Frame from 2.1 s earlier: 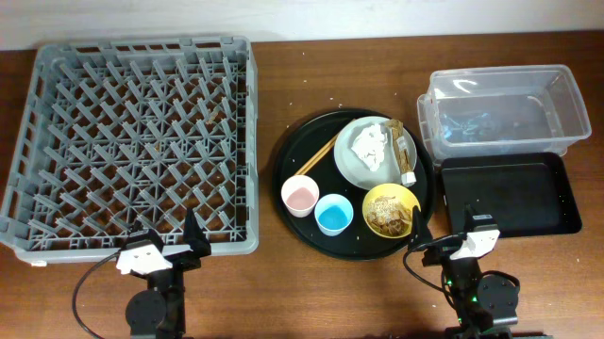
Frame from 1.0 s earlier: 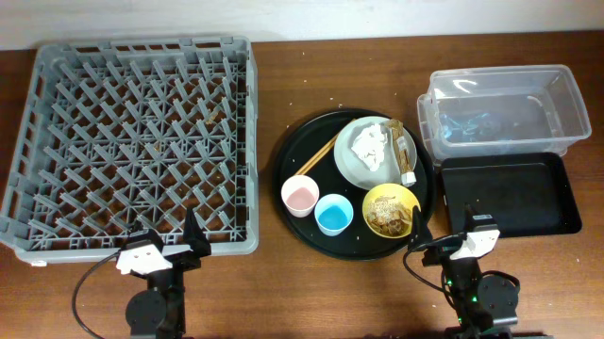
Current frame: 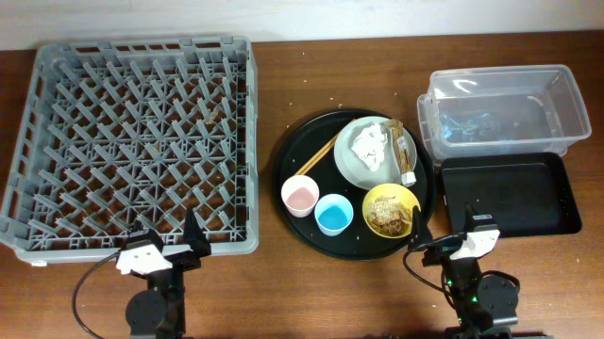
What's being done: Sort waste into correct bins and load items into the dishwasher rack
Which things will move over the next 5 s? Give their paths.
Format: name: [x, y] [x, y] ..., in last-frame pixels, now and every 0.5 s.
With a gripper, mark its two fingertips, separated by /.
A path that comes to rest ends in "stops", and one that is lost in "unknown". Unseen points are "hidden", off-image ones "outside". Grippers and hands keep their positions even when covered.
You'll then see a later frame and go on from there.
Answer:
gold snack wrapper: [402, 152] [402, 152] [402, 152] [402, 152] [402, 152] hidden [470, 122] [475, 118] stops
large crumpled white napkin: [369, 145] [369, 145] [369, 145] [369, 145] [369, 145] [369, 145] [376, 137] [404, 108] [453, 115] stops
small crumpled white napkin: [375, 157] [375, 157] [375, 157] [375, 157] [375, 157] [375, 157] [380, 152] [399, 130] [382, 156] hidden hidden
robot's left gripper: [140, 221]/[187, 210] [140, 221]/[187, 210] [139, 221]/[187, 209] [135, 179]/[190, 172] [164, 161]/[213, 153] stops
robot's right gripper: [416, 207]/[463, 203] [416, 207]/[463, 203] [416, 206]/[463, 202] [412, 168]/[460, 164] [392, 153]/[416, 153] [468, 90]/[468, 90] [375, 126]/[401, 129] [392, 127]/[392, 127] [443, 106]/[470, 116] [378, 163]/[393, 161] [452, 88]/[478, 101]

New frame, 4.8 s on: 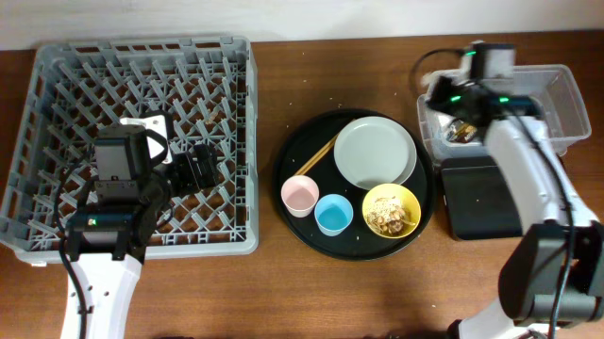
blue cup: [333, 215] [333, 215] [345, 210] [285, 165] [268, 156] [127, 193] [125, 213] [121, 224] [121, 224] hidden hidden
pink cup: [300, 196] [300, 196] [300, 196] [300, 196] [300, 196] [300, 196] [300, 196] [300, 196] [314, 159] [308, 148] [293, 142]
robot's left gripper: [165, 162]/[213, 153] [165, 162]/[213, 154] [168, 161]/[216, 153] [264, 155]/[265, 171] [280, 161]/[279, 175] [110, 225]/[134, 200] [107, 236]/[132, 211] [137, 171]/[173, 153] [181, 160]/[219, 148] [285, 150]/[291, 159] [294, 153]/[294, 165]
robot's right gripper: [434, 97]/[434, 97] [379, 170]/[402, 171] [356, 210]/[356, 210] [302, 140]/[302, 140] [290, 154]/[296, 139] [351, 158]/[371, 154] [352, 159]/[373, 155] [329, 176]/[349, 168] [322, 186]/[322, 186] [314, 134]/[314, 134] [309, 127]/[309, 126]

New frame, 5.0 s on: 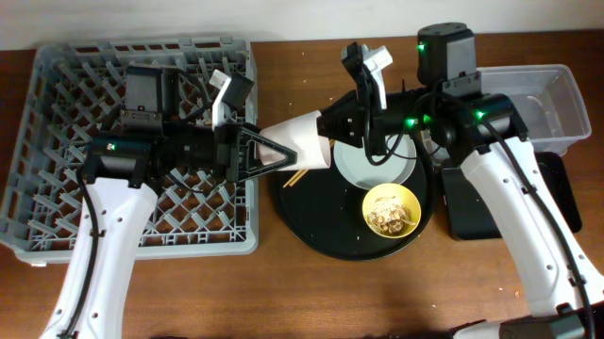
pink cup: [295, 142] [265, 136] [151, 179] [147, 184] [143, 190] [124, 192] [94, 191] [90, 195] [95, 199] stops
robot's left gripper: [294, 154]/[294, 165] [250, 150]/[269, 149] [135, 183]/[162, 168] [129, 193]/[156, 178] [134, 195]/[161, 178] [126, 193]/[150, 175] [76, 202]/[95, 178] [78, 204]/[96, 180] [67, 141]/[99, 113] [143, 126]/[199, 123] [132, 146]/[199, 154]
robot's right gripper: [309, 127]/[309, 127] [347, 121]/[363, 115] [357, 158]/[383, 154] [357, 160]/[383, 156] [358, 161]/[384, 158] [357, 161]/[384, 158] [357, 161]/[384, 158] [357, 161]/[384, 158] [357, 161]/[384, 157] [353, 159]/[392, 153] [356, 183]/[399, 175]

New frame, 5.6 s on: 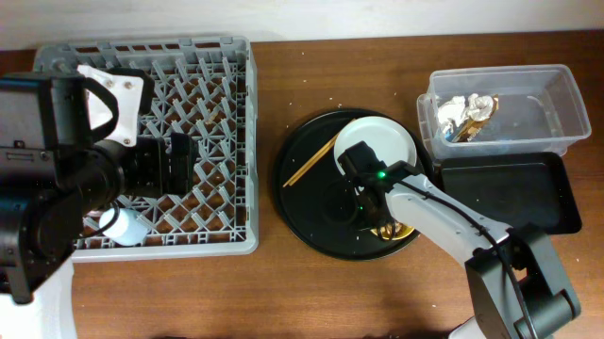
yellow bowl: [391, 213] [469, 179] [500, 166] [503, 168] [500, 174] [468, 186] [350, 213] [344, 216] stops
food scraps: [389, 218] [473, 192] [502, 201] [505, 208] stops
robot's left gripper: [132, 147]/[199, 155] [132, 147]/[199, 155] [132, 147]/[199, 155] [132, 147]/[199, 155] [132, 147]/[199, 155] [132, 147]/[199, 155] [132, 147]/[199, 155] [132, 147]/[199, 155] [132, 147]/[199, 155] [132, 147]/[199, 155] [246, 141]/[290, 150]
robot's right gripper: [364, 220]/[365, 220] [456, 160]/[456, 160] [512, 154]/[512, 154] [507, 159]/[507, 159] [504, 164]/[504, 164] [469, 171]/[469, 171] [326, 229]/[334, 223] [306, 212]/[338, 193] [299, 207]/[338, 182] [332, 176]/[369, 167] [390, 166]/[421, 172]

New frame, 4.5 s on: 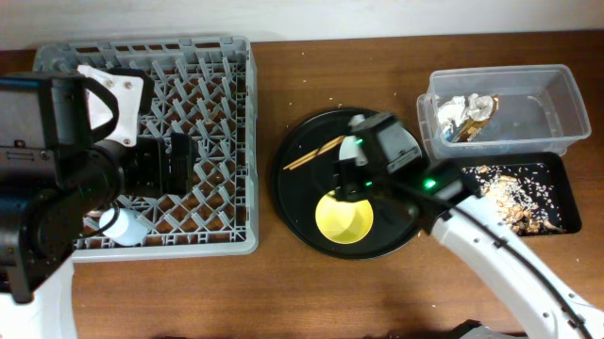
yellow bowl: [344, 216] [344, 216] [344, 216] [328, 208] [230, 153] [171, 131] [169, 141] [192, 171] [203, 186] stops
pale grey plate: [380, 158] [380, 158] [380, 158] [380, 158] [380, 158] [380, 158] [380, 158] [380, 158] [380, 158] [332, 137] [197, 116]
robot's left gripper: [132, 147]/[199, 155] [246, 141]/[290, 150] [320, 204]/[340, 211] [304, 201]/[304, 201] [172, 128]/[172, 128] [147, 139]/[147, 139] [157, 144]/[157, 144] [161, 165]/[205, 159] [324, 132]/[348, 139] [337, 168]/[337, 168] [126, 95]/[126, 95]
robot's right gripper: [332, 176]/[369, 167] [390, 166]/[421, 172] [394, 167]/[429, 174] [394, 168]/[429, 175] [395, 171]/[429, 178] [395, 171]/[429, 178] [394, 171]/[429, 178] [395, 171]/[429, 178] [397, 172]/[433, 180] stops

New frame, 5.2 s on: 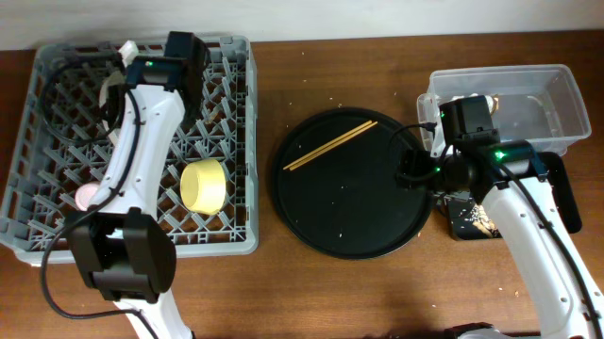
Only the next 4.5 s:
pale grey plate: [123, 108] [148, 138] stops
wooden chopstick: [327, 145] [327, 145] [327, 145] [327, 148] [324, 153] [321, 151] [323, 155] [313, 151] [261, 133] [237, 150]
wooden chopstick: [333, 146] [333, 146] [333, 146] [332, 148] [329, 153] [326, 151] [330, 156] stops
robot's left gripper: [104, 115]/[104, 115] [171, 100]/[225, 100] [314, 135]/[332, 146] [328, 142]/[333, 145] [319, 144]/[327, 149] [314, 134]/[321, 138] [316, 143]/[324, 148] [324, 153]/[326, 154] [247, 101]/[247, 101] [236, 122]/[237, 122]

